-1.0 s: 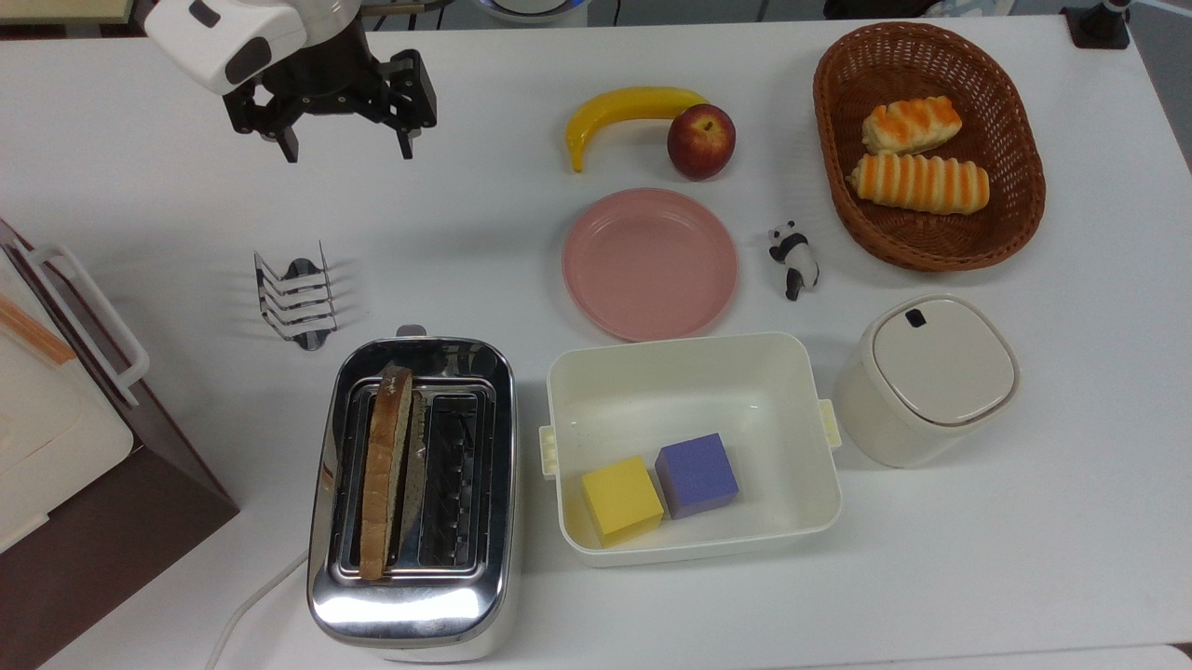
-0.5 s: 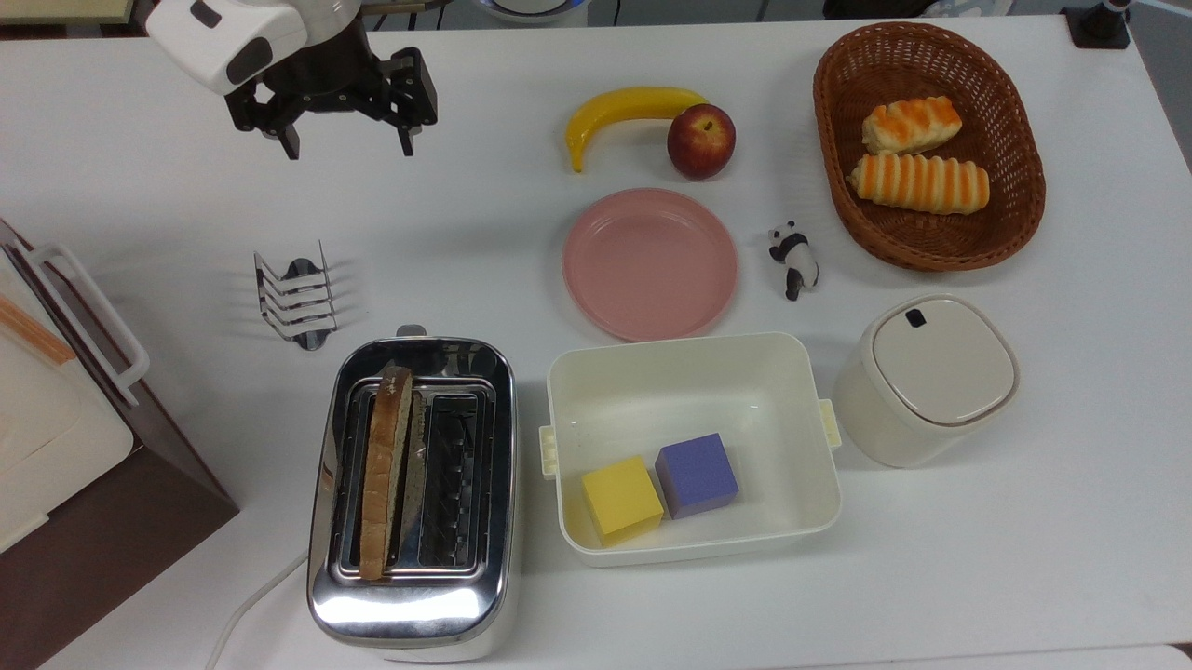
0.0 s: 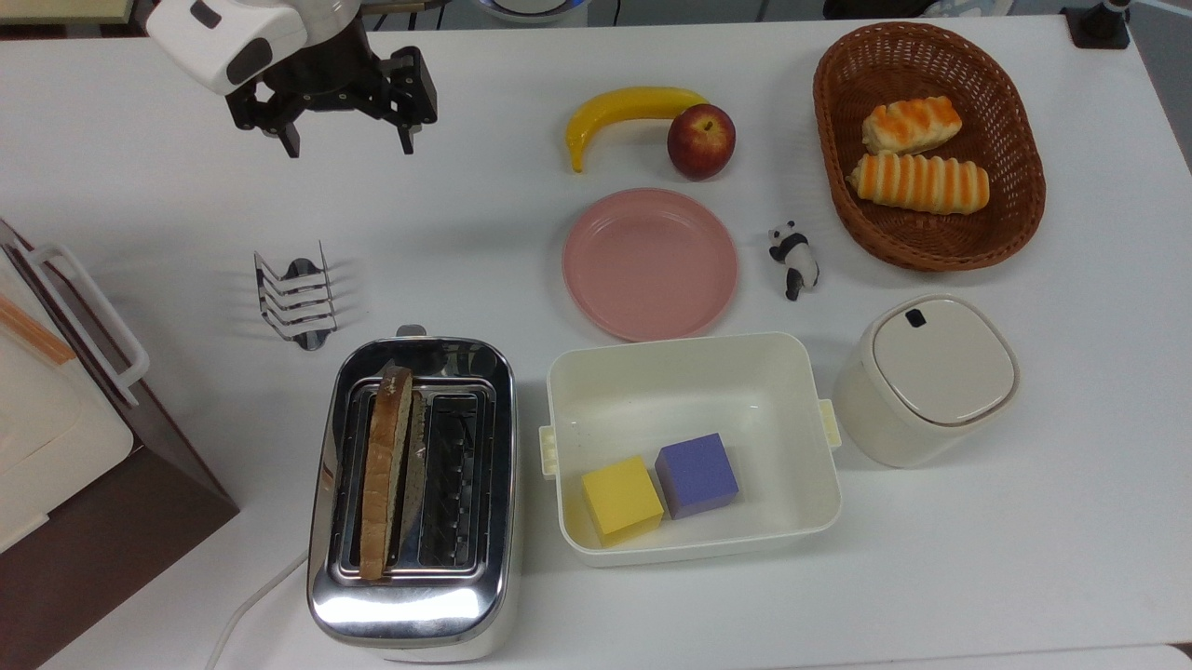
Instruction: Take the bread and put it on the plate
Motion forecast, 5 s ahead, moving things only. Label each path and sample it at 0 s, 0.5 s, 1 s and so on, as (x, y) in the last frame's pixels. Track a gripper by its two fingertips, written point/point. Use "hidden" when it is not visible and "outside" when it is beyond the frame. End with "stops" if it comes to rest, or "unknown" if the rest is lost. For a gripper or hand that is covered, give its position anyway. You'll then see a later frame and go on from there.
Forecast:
slice of brown bread: (395, 471) (395, 471) (395, 471) (395, 471) (395, 471) (395, 471) (395, 471) (395, 471) (393, 474) (372, 459) (347, 405)
gripper: (301, 149)/(405, 146) (300, 148)/(404, 146) (300, 148)/(404, 146) (296, 164)/(401, 167) (302, 223)/(407, 231) (323, 292)/(425, 299) (336, 346)/(437, 352) (383, 394)/(464, 398) (397, 401)/(415, 402) (387, 385)/(400, 385) (363, 322)/(377, 322)

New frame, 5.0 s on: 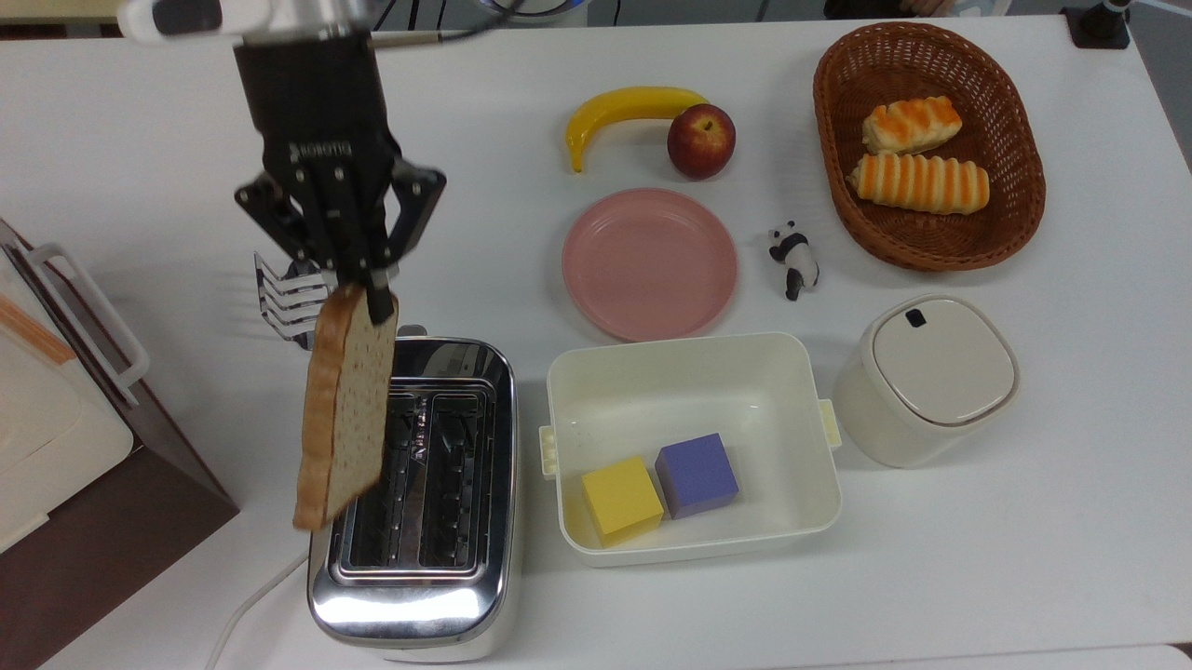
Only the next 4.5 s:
slice of brown bread: (346, 404) (416, 261) (549, 235) (607, 248) (622, 265) (618, 265) (601, 262) stops
gripper: (363, 318)/(377, 319) (408, 181)/(422, 180) (541, 158)/(553, 156) (599, 181)/(610, 178) (615, 213)/(626, 211) (617, 212)/(646, 205) (601, 205)/(686, 181) (571, 197)/(661, 176) (426, 162)/(527, 157) (321, 139)/(424, 144)

